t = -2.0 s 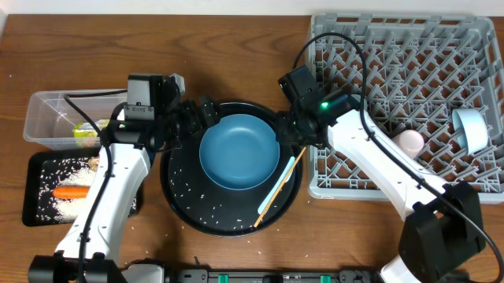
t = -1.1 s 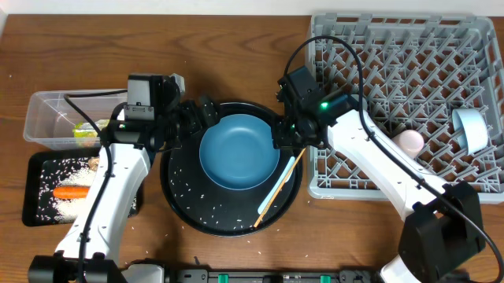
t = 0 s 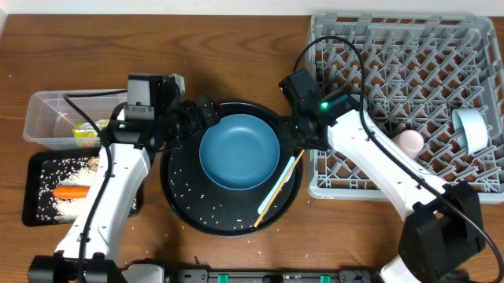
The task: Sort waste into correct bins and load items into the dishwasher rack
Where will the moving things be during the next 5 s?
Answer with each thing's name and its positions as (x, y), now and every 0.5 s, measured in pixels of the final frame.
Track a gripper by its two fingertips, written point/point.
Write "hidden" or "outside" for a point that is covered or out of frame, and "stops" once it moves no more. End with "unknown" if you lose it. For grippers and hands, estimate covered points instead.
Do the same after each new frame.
large dark blue bowl: (239, 152) (239, 152) (239, 152) (239, 152) (239, 152) (234, 150) (230, 146) (287, 119) (360, 86) (433, 54) (482, 35)
robot's right gripper: (283, 140)/(297, 140) (272, 130)/(284, 127) (275, 123)/(275, 123) (264, 128)/(277, 123) (259, 133)/(271, 128) (262, 132)/(262, 132) (258, 129)/(258, 129) (258, 120)/(258, 120) (315, 89)/(315, 89) (488, 60)/(488, 60) outside

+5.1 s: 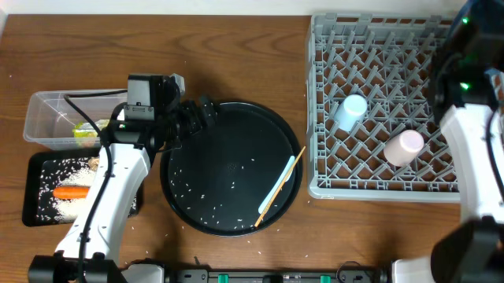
large dark blue bowl: (488, 33) (473, 41) (450, 46) (428, 49) (422, 61) (421, 61) hidden (421, 61) (421, 61) (406, 68) (393, 73)
robot's right gripper: outside outside (473, 34)/(473, 34) (437, 33)/(442, 31) (396, 22)/(414, 15) (441, 6)/(478, 8) outside outside (488, 37)/(488, 37) (414, 68)/(414, 68) (390, 56)/(390, 56)

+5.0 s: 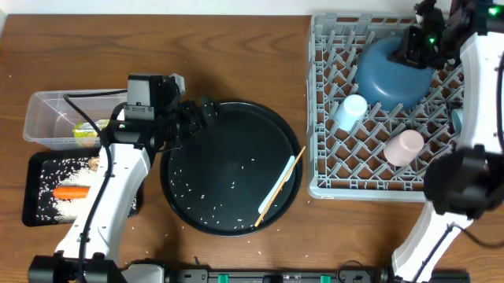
wooden chopstick: (280, 186) (280, 186) (280, 186) (280, 186) (280, 186) (280, 186) (281, 184) (280, 156) (296, 136) (323, 121) (328, 115)
robot's right gripper: (388, 55)/(388, 55) (287, 110)/(287, 110) (275, 166)/(275, 166) (277, 178)/(284, 181) (278, 183)/(285, 187) (283, 182)/(285, 183) (284, 179)/(284, 179) (269, 153)/(269, 153) (316, 111)/(316, 111) (335, 99)/(335, 99) (328, 105)/(340, 106)

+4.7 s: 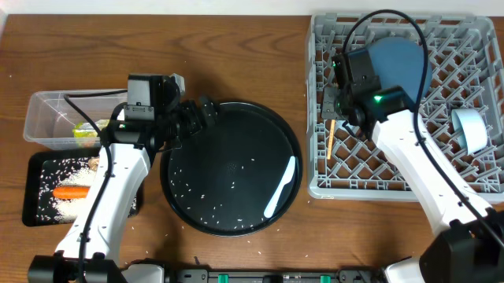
light blue plastic knife: (280, 186) (280, 186) (280, 186) (280, 186) (280, 186) (280, 186) (280, 186) (279, 182) (278, 179) (289, 153) (330, 110)
robot's right gripper: (336, 103)/(336, 103) (326, 105)/(340, 106) (303, 129)/(303, 129) (277, 173)/(277, 173) (273, 184)/(285, 188) (276, 186)/(286, 190) (280, 191)/(286, 194) (280, 188)/(280, 188) (280, 184)/(280, 184) (285, 151)/(285, 151) (331, 110)/(331, 110)

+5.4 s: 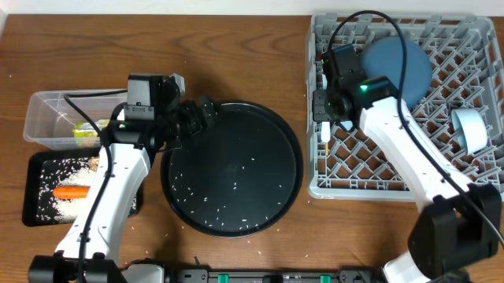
robot's right gripper: (326, 108)/(326, 108) (316, 113)/(343, 112) (337, 90)/(387, 90) (351, 97)/(403, 96) (430, 167)/(487, 161) (420, 178)/(469, 180) (391, 154)/(428, 162) (379, 155)/(413, 164) (374, 158)/(415, 162) stops

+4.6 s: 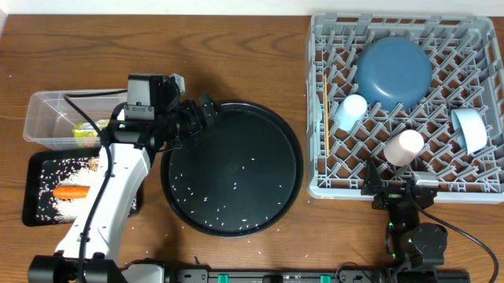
robot's left gripper: (194, 126)/(221, 109) (193, 125)/(221, 109) (167, 121)/(201, 120) (147, 189)/(186, 210) (172, 186)/(203, 194) (150, 153)/(184, 155) (149, 161)/(189, 162) stops

